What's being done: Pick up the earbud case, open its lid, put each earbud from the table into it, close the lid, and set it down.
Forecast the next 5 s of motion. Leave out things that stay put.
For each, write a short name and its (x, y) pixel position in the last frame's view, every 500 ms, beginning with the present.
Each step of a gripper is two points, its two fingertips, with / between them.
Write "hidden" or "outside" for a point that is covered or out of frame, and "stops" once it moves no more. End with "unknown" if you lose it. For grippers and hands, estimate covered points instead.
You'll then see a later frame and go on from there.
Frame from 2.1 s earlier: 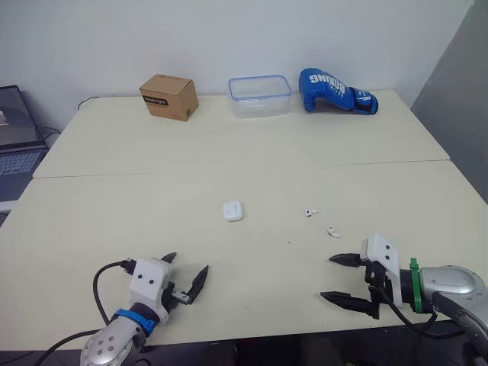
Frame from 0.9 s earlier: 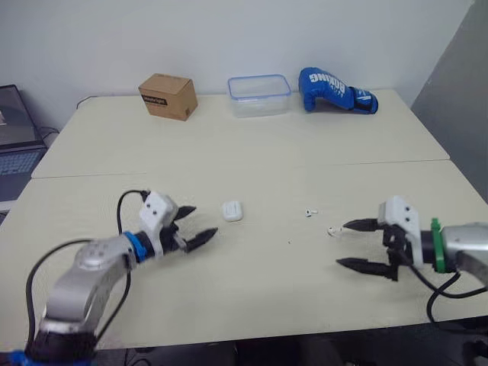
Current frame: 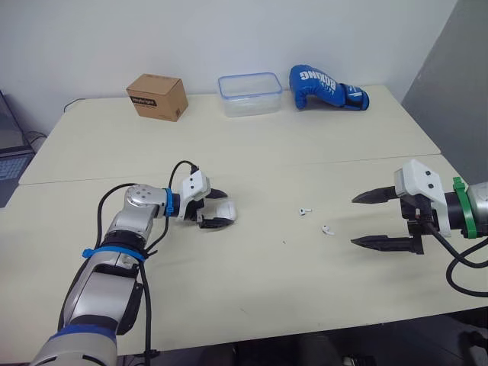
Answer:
white earbud case: (226, 212) (226, 212) (228, 211) (228, 211) (230, 209) (247, 167) (271, 165) (282, 165) (287, 163) (289, 161) (300, 176)
left gripper: (228, 196)/(234, 222) (226, 201)/(231, 230) (230, 201)/(233, 226) (230, 201)/(234, 223) (231, 199)/(235, 221) (249, 153)/(253, 182) (277, 148)/(278, 181) (288, 148)/(288, 182) (294, 146)/(294, 180) (296, 143)/(294, 178) (258, 140)/(262, 181)
right gripper: (352, 201)/(351, 241) (354, 199)/(352, 239) (355, 203)/(353, 242) (357, 197)/(353, 236) (351, 191)/(345, 229) (306, 184)/(305, 193) (291, 173)/(289, 173) (285, 170)/(283, 169) (280, 169)/(278, 168) (281, 169)/(279, 168) (292, 182)/(290, 185)

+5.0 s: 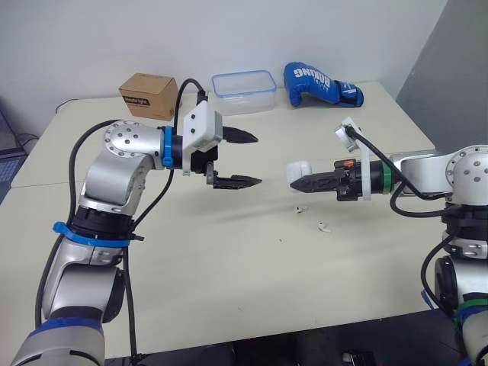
white earbud case: (300, 176) (291, 180) (282, 184) (274, 188) stops
left gripper: (258, 140)/(262, 181) (264, 152)/(267, 187) (269, 165)/(271, 193) (274, 177)/(276, 200) (274, 178)/(276, 201) (271, 180)/(274, 194) (269, 179)/(273, 197) stops
right gripper: (292, 182)/(290, 185) (286, 181)/(285, 189) (281, 181)/(280, 193) (275, 180)/(274, 197) stops

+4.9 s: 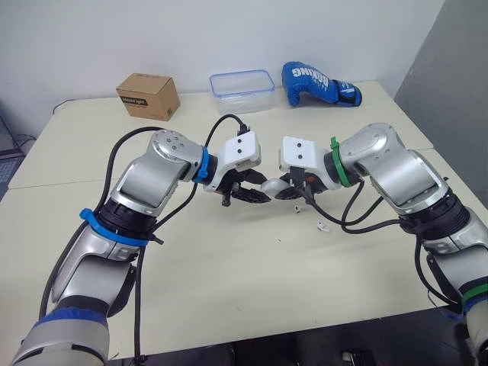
white earbud case: (275, 188) (275, 190) (276, 189) (275, 188) (267, 179) (258, 171) (258, 169) (258, 171) (259, 172) (250, 168) (241, 164)
left gripper: (268, 180)/(271, 201) (271, 181)/(274, 198) (272, 181)/(276, 196) (271, 180)/(276, 194) (263, 172)/(268, 185) (254, 164)/(260, 175) (253, 162)/(260, 173) (252, 165)/(259, 176) (255, 170)/(262, 181) (245, 166)/(252, 177) (236, 162)/(243, 173)
right gripper: (276, 180)/(274, 197) (276, 182)/(274, 200) (275, 183)/(274, 201) (271, 176)/(271, 203) (274, 168)/(271, 191) (277, 159)/(271, 179) (271, 158)/(264, 178) (269, 156)/(262, 174) (268, 149)/(259, 166) (284, 160)/(278, 180) (300, 172)/(297, 194)

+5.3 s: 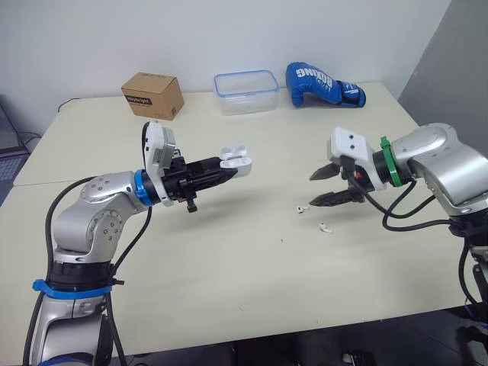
right gripper: (310, 179)/(309, 203) (319, 202)/(317, 222) (321, 213)/(319, 232) (319, 217)/(318, 236) (321, 219)/(320, 236) (323, 223)/(323, 233) (322, 230)/(322, 236) (321, 233)/(320, 241) stops

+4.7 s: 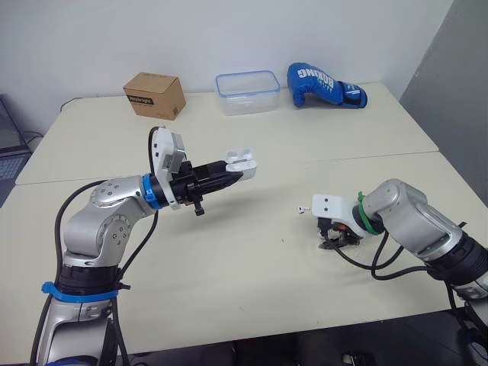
white earbud case: (241, 164) (242, 165) (239, 160) (240, 148) (253, 138) (260, 142) (262, 141) (260, 140) (262, 134) (266, 126) (265, 123)
white earbud: (324, 237) (323, 236) (310, 211) (293, 163) (280, 125) (253, 139) (253, 136) (252, 135) (254, 129) (257, 122) (258, 123)
left gripper: (236, 163)/(244, 174) (236, 164)/(244, 174) (233, 160)/(242, 170) (235, 148)/(244, 157) (249, 138)/(258, 146) (256, 142)/(264, 151) (257, 142)/(266, 151) (255, 140)/(263, 150) (257, 135)/(265, 145) (261, 128)/(268, 138) (260, 125)/(268, 135)
right gripper: (320, 230)/(318, 246) (322, 233)/(320, 241) (308, 210)/(307, 214) (291, 160)/(290, 162) (279, 118)/(278, 120) (252, 133)/(250, 136) (253, 130)/(250, 133) (253, 130)/(247, 135) (256, 125)/(249, 129) (260, 118)/(253, 122) (261, 119)/(254, 123)

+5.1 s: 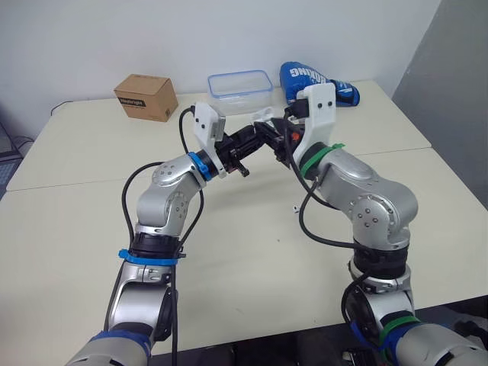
white earbud case: (265, 123) (251, 127) (243, 148) (242, 158) stops
white earbud: (258, 124) (246, 128) (237, 148) (236, 159) (237, 162) stops
white earbud: (298, 209) (298, 209) (298, 209) (298, 209) (298, 209) hidden hidden hidden hidden (319, 230) (319, 230)
left gripper: (260, 125)/(268, 135) (246, 127)/(255, 137) (237, 147)/(246, 158) (237, 157)/(244, 168) (238, 159)/(246, 171) stops
right gripper: (262, 119)/(254, 124) (303, 124)/(293, 142) (296, 186)/(295, 203) (298, 199)/(298, 214) (298, 204)/(299, 216) (297, 206)/(298, 214) (296, 207)/(297, 213) (308, 217)/(309, 222) (320, 226)/(321, 232) (319, 223)/(322, 234) (318, 223)/(321, 234)

